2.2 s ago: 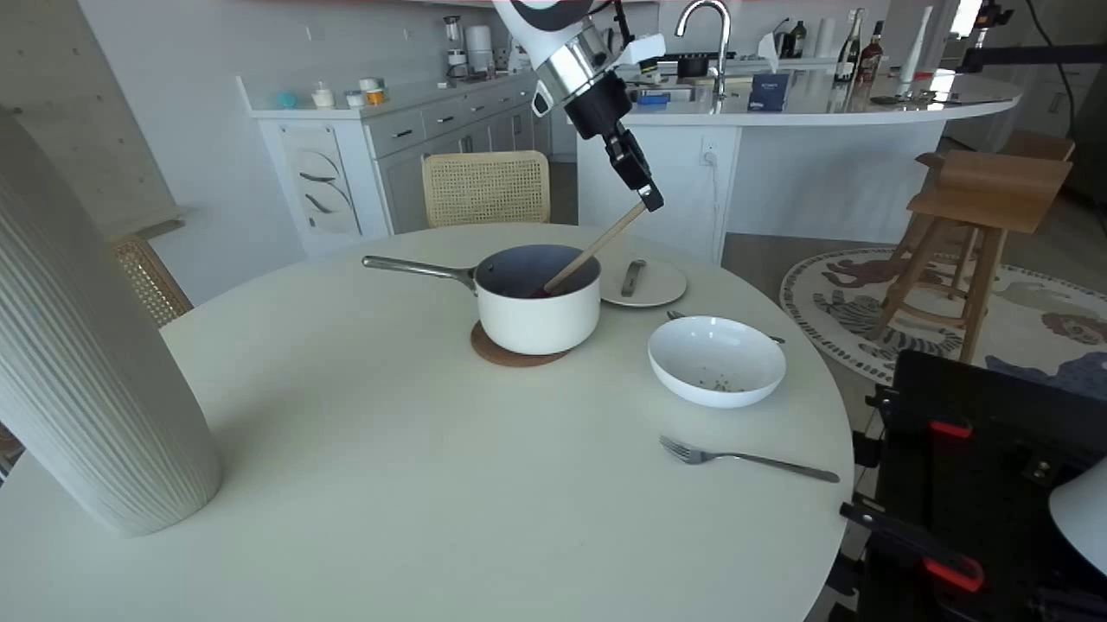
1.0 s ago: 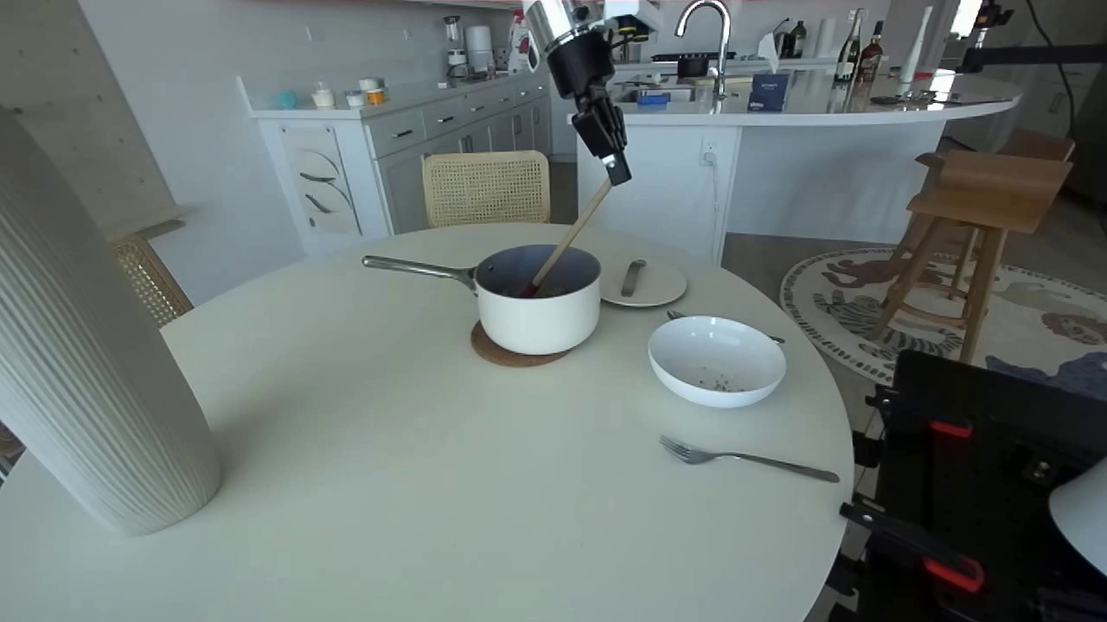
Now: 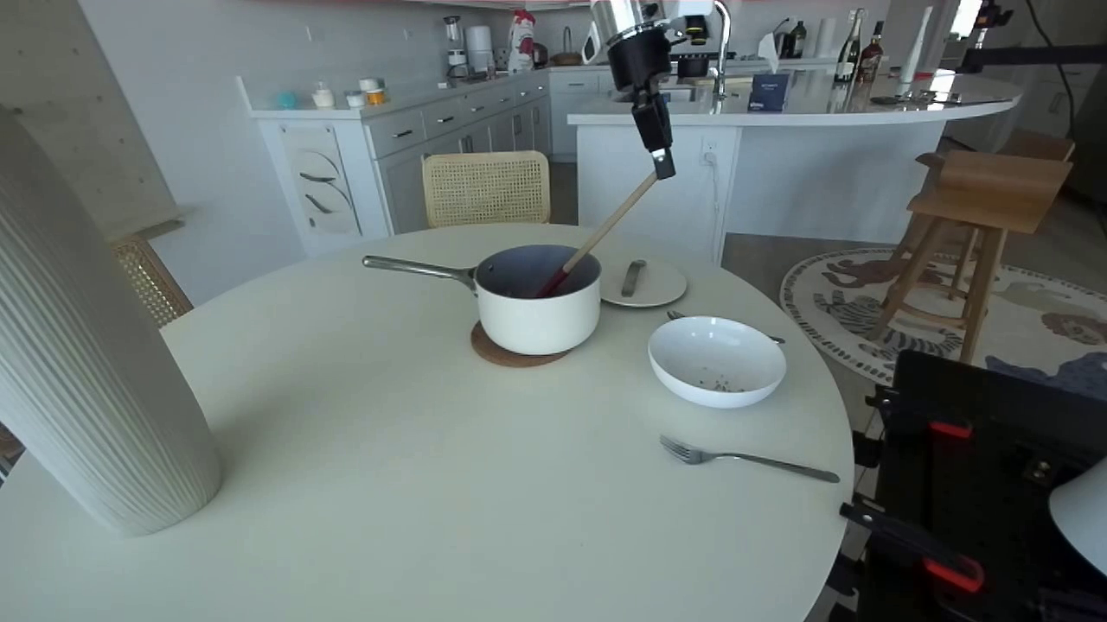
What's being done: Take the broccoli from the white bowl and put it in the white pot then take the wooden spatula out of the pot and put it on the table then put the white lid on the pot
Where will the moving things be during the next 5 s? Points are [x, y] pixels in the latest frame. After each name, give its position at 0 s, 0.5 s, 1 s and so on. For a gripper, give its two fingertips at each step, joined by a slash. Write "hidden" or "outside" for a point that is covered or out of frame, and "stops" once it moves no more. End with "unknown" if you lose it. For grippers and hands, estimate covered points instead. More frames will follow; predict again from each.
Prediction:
red spatula with wooden handle: [585, 251] [578, 252] [572, 253] [557, 258] [551, 260] [560, 257] [587, 247] [592, 247] [587, 254] [575, 266] [572, 267]
gripper: [668, 177]/[666, 178] [725, 167]/[725, 167] [692, 177]/[694, 178] [636, 195]/[635, 196] [634, 197]/[632, 198] [653, 191]/[652, 191] [687, 183]/[685, 183] [707, 162]/[705, 161] [671, 180]/[668, 180] [655, 191]/[651, 192] [654, 199]/[650, 201]

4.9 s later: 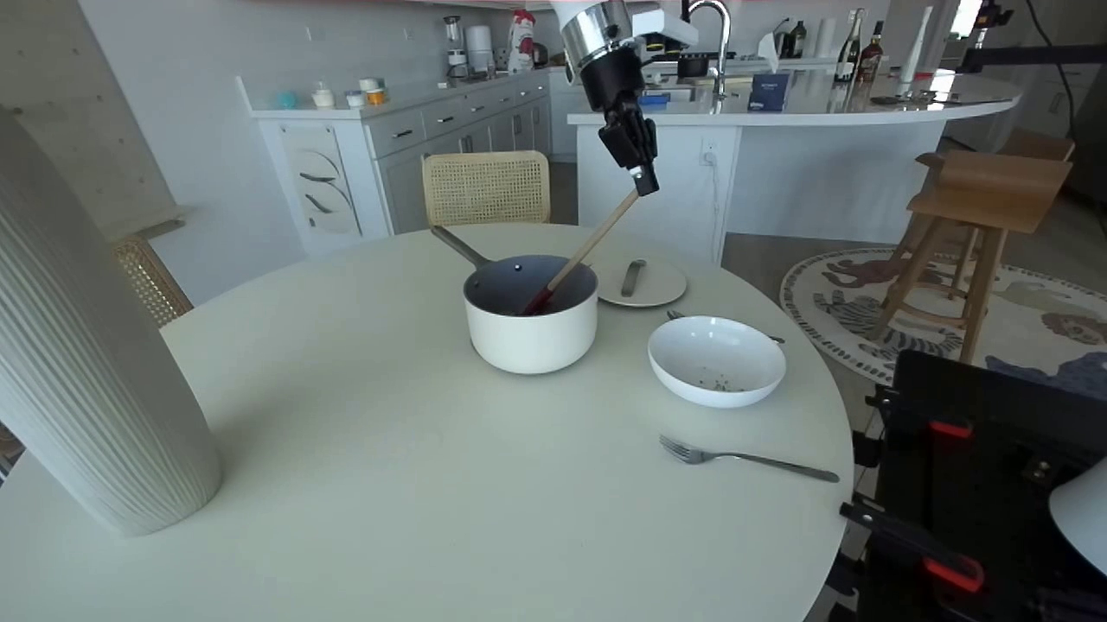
red spatula with wooden handle: [573, 263] [571, 278] [571, 277] [571, 272] [564, 258] [555, 242] [547, 226] [544, 220] [535, 201] [511, 173] [476, 205]
gripper: [651, 194]/[647, 195] [665, 219]/[661, 221] [670, 232]/[667, 234] [670, 226]/[667, 229] [670, 200]/[667, 201] [652, 161]/[648, 161] [638, 147]/[634, 146] [636, 139]/[632, 137] [630, 117]/[626, 115] [621, 77]/[618, 75] [611, 86]/[608, 84]

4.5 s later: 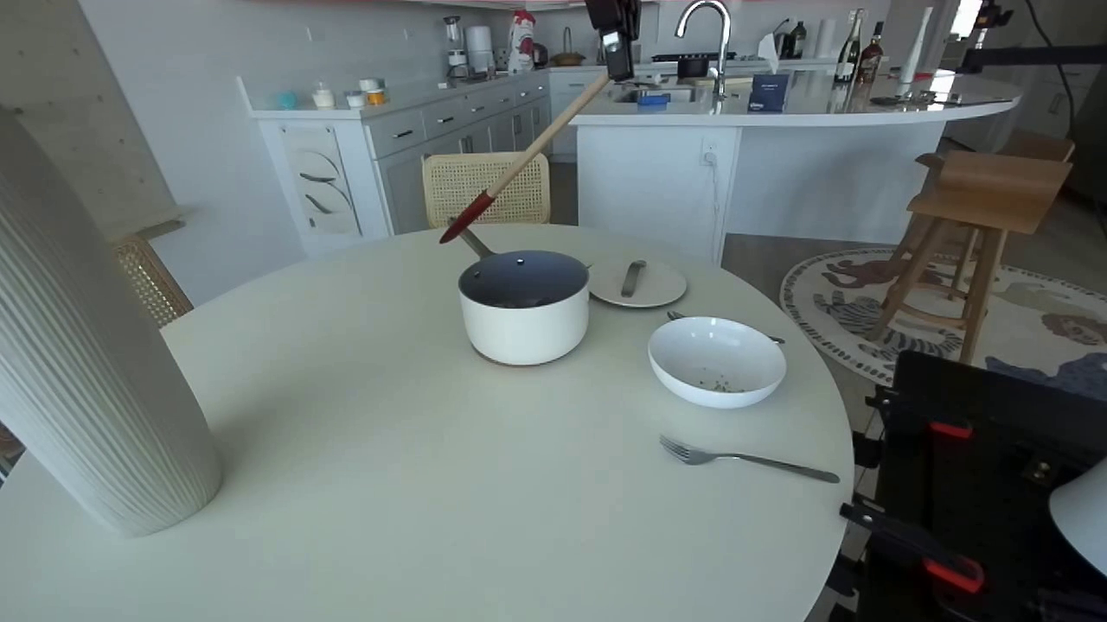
red spatula with wooden handle: [514, 171] [479, 202] [440, 246] [451, 375] [525, 470] [563, 503] [577, 507] [587, 508] stops
gripper: [622, 79]/[618, 76] [612, 84]/[609, 82] [585, 150]/[580, 151] [605, 310]/[601, 318] [702, 413]/[700, 424] [753, 467]/[753, 480] [773, 518]/[774, 532] [772, 541]/[773, 559] [737, 483]/[730, 544] [697, 388]/[667, 449] [709, 302]/[649, 330]

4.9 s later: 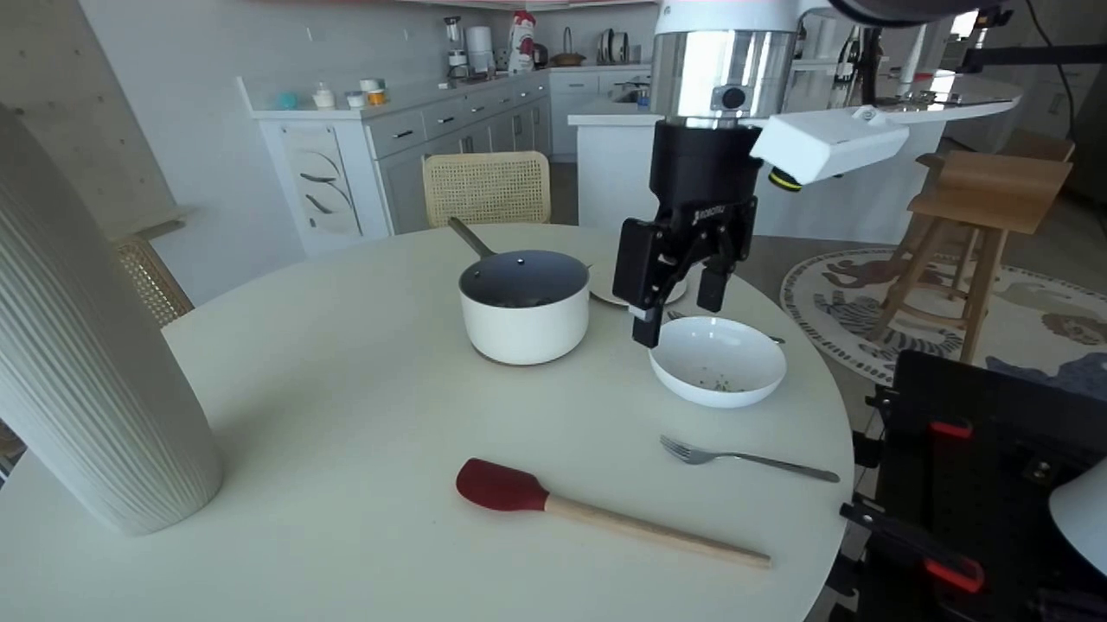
gripper: [703, 308]/[646, 339] [746, 280]/[673, 289] [765, 238]/[690, 232] [781, 199]/[715, 185] [774, 168]/[716, 153] [753, 161]/[700, 149] [728, 184]/[678, 171] [705, 204]/[657, 192] [676, 219]/[631, 210] [656, 239]/[610, 232] [657, 249]/[611, 243]

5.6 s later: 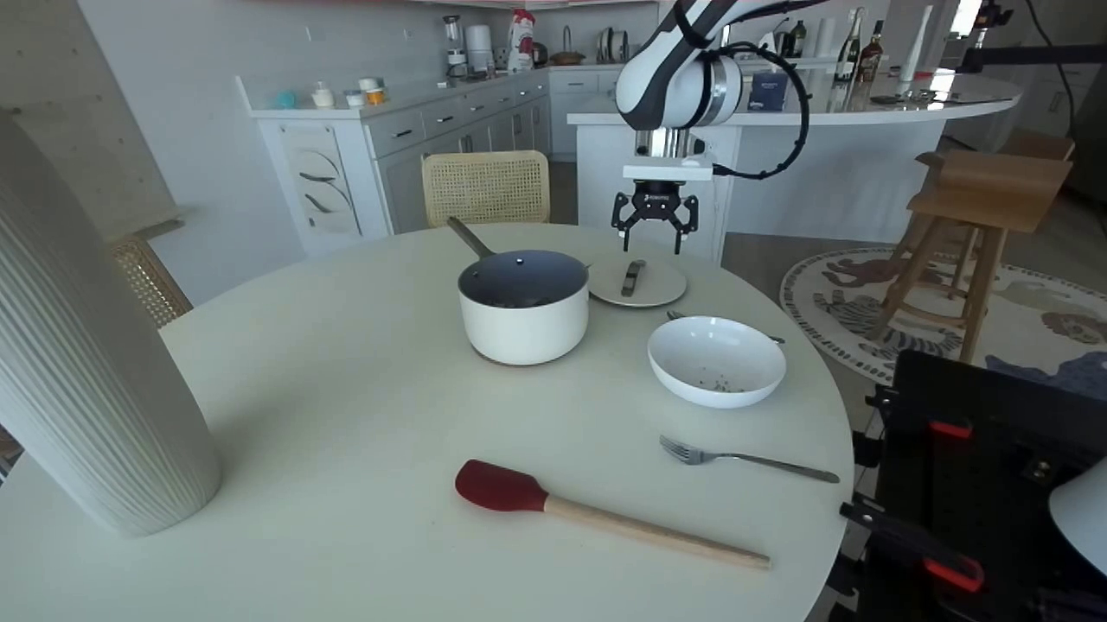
gripper: [675, 252]/[629, 249] [673, 266]/[627, 264] [679, 266]/[633, 266] [679, 265]/[633, 265] [657, 266]/[631, 266] [646, 266]/[643, 266] [662, 268]/[635, 268] [668, 263]/[623, 262] [659, 256]/[615, 255] [660, 259]/[616, 257] [658, 267]/[616, 266]

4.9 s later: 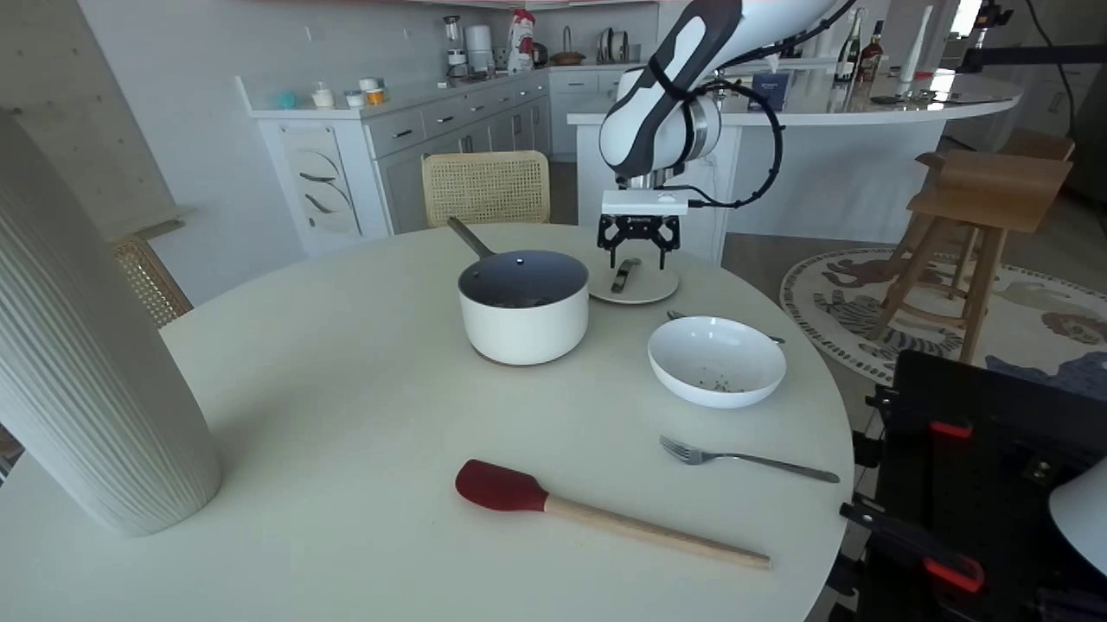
white pot lid: [628, 278] [629, 278] [633, 277] [631, 272] [625, 254] [614, 228] [597, 202] [570, 191] [537, 201] [517, 223] [522, 243]
gripper: [660, 266]/[616, 264] [645, 268]/[622, 267] [639, 267]/[627, 267] [638, 263]/[626, 262] [633, 243]/[622, 242] [628, 213]/[616, 212] [616, 182]/[604, 182] [581, 173]/[568, 174] [547, 184]/[534, 185] [529, 205]/[516, 207] [534, 225]/[522, 228]

